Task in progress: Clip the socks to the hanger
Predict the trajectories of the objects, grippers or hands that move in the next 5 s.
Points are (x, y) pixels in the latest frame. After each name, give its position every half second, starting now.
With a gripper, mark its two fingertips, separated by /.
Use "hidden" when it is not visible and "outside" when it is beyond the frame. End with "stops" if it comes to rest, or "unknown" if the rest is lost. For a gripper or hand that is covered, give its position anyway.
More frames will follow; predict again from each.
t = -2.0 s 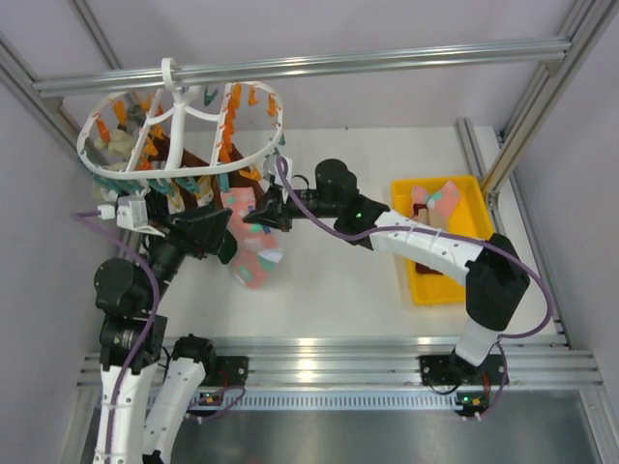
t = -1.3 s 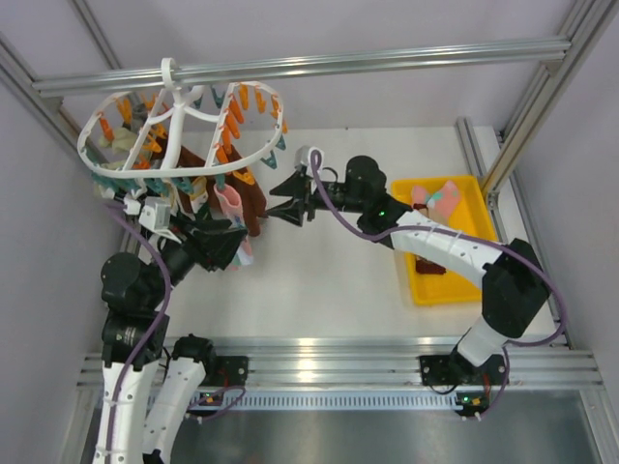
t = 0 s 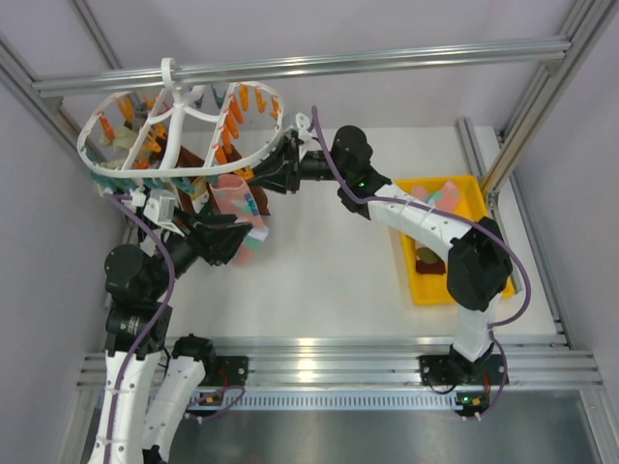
pink patterned sock: (241, 217) (226, 224) (226, 220) (225, 221) (227, 223) (225, 224) stops
robot's left gripper: (235, 215)/(250, 222) (217, 205)/(234, 206) (209, 192)/(226, 186) (209, 191)/(227, 187) (225, 192)/(240, 194) (223, 181)/(237, 180) (221, 178)/(234, 177) (226, 179)/(233, 178) (230, 178)/(232, 177) stops
robot's right gripper: (247, 181)/(247, 175) (231, 193)/(232, 191) (227, 196)/(227, 193) (230, 194)/(231, 191) (236, 192)/(237, 189) (236, 193)/(237, 191) (229, 193)/(230, 190) (231, 192)/(232, 189) (245, 221)/(249, 205) (352, 210)/(368, 188) (430, 198)/(451, 205)

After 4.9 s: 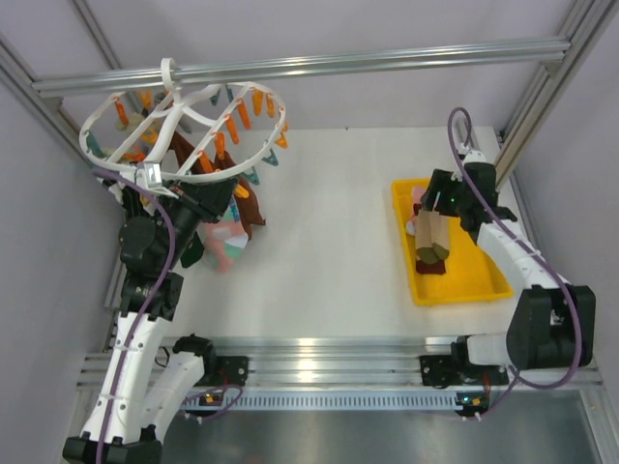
pink patterned sock: (433, 203) (433, 203) (433, 204) (433, 203) (435, 200) (439, 173) (429, 166) (356, 209) (297, 235) (276, 228) (268, 223)
beige striped sock with maroon cuff: (435, 239) (435, 239) (434, 241) (434, 241) (436, 238) (447, 230) (446, 236) (446, 236) hidden hidden hidden
beige striped sock with maroon cuff: (426, 240) (426, 240) (425, 241) (424, 242) (427, 240) (441, 234) (441, 241) (441, 241) hidden hidden hidden
robot's right gripper: (424, 198)/(447, 202) (443, 192)/(462, 204) (443, 197)/(457, 207) (448, 206)/(451, 207) (453, 195)/(453, 196) (458, 155)/(458, 155) (434, 133)/(435, 133) (337, 187)/(337, 186) (287, 220)/(287, 219) (266, 211)/(266, 210) (262, 208)/(262, 207)

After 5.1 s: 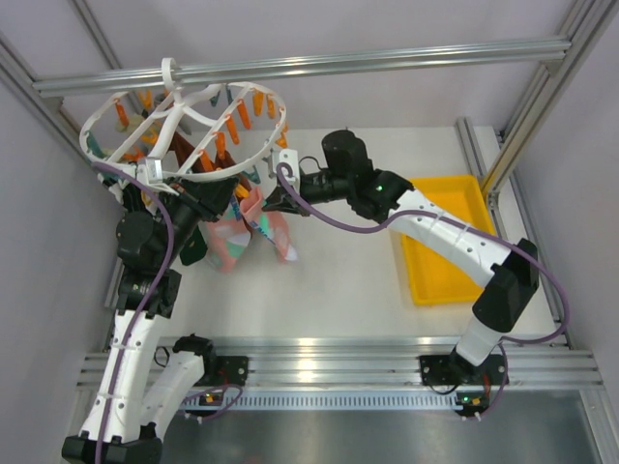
pink patterned sock: (226, 228) (226, 228) (226, 228) (224, 229) (217, 230) (203, 231) (208, 226) (218, 230) (215, 232) (209, 234) (204, 234)
pink patterned sock: (267, 222) (266, 217) (264, 214) (254, 219) (235, 233) (221, 243) (227, 240) (232, 237) (232, 236) (231, 235) (226, 237)
robot's left gripper: (232, 177)/(235, 177) (233, 177)/(236, 177) (233, 178)/(236, 178) (220, 181)/(233, 179) (181, 184)/(200, 180) (165, 188)/(186, 180) (183, 189)/(203, 184) (212, 184)/(229, 185) (212, 182)/(229, 183) (200, 183)/(217, 179) (187, 189)/(206, 185)
robot's right gripper: (262, 207)/(262, 206) (258, 198)/(258, 197) (256, 195)/(256, 194) (252, 197)/(252, 196) (223, 225)/(223, 224) (198, 229)/(198, 228) (233, 226)/(236, 205) (271, 192)/(277, 173) (250, 183)/(253, 167) (235, 188)/(236, 185) (209, 196)/(210, 193)

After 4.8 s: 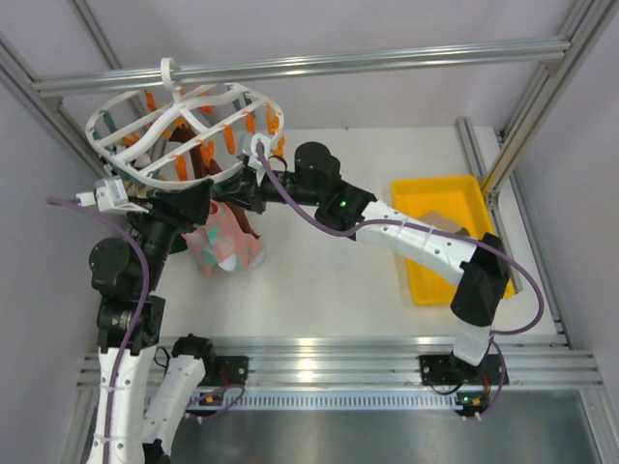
pink patterned sock: (206, 235) (202, 232) (198, 230) stops
pink patterned sock: (230, 235) (221, 240) (212, 245) stops
robot's left gripper: (193, 185)/(210, 180) (183, 190)/(204, 187) (164, 187)/(193, 183) (207, 194)/(227, 197) (210, 196)/(226, 191) (212, 191)/(226, 185) (219, 187)/(228, 183) (219, 187)/(227, 184) (220, 188)/(227, 185) (221, 187)/(227, 185) (219, 188)/(231, 183)
robot's right gripper: (213, 196)/(213, 192) (211, 193)/(212, 190) (212, 196)/(213, 193) (215, 199)/(216, 196) (218, 198)/(219, 195) (222, 197)/(222, 194) (223, 196)/(224, 193) stops

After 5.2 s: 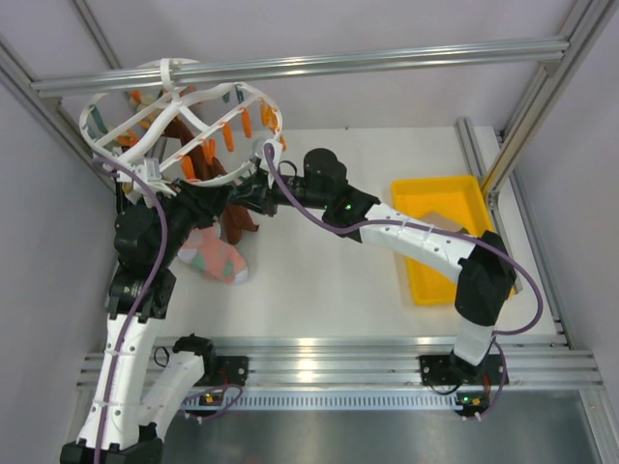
beige striped sock with maroon cuff: (446, 236) (446, 236) (446, 236) (446, 236) (446, 236) (447, 234) (452, 227) (459, 219) (448, 227) (445, 239) (443, 245)
beige striped sock with maroon cuff: (441, 241) hidden (441, 241) (441, 241) (441, 241) (442, 238) (448, 232) (451, 221) (437, 225) (433, 237) (431, 245)
robot's right gripper: (228, 199)/(229, 195) (244, 218)/(250, 193) (357, 212)/(373, 187) (465, 247)/(478, 235) (476, 259)/(486, 249) (471, 253)/(473, 252) (478, 234)/(479, 234) (491, 204)/(492, 204) (437, 222)/(437, 221) (440, 261)/(441, 259) (442, 250)/(447, 236)

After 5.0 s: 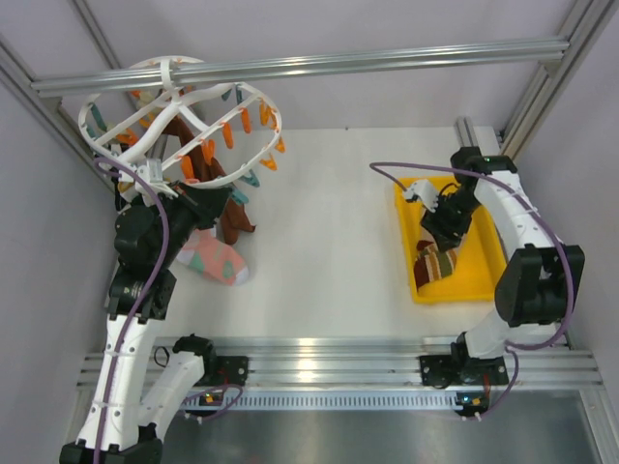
beige striped sock with maroon cuff: (443, 246) (443, 246) (443, 246) (444, 245) (456, 239) (457, 247) (457, 248) (459, 248) (478, 196) (434, 168) (330, 215)
robot's right gripper: (442, 250)/(447, 236) (437, 246)/(441, 232) (439, 273)/(439, 252) (432, 270)/(431, 259) (455, 248)/(455, 247) (457, 268)/(460, 258) (449, 270)/(452, 252) (452, 267)/(452, 266) (477, 194)/(478, 193) (419, 128)/(420, 127) (305, 201)/(306, 200)

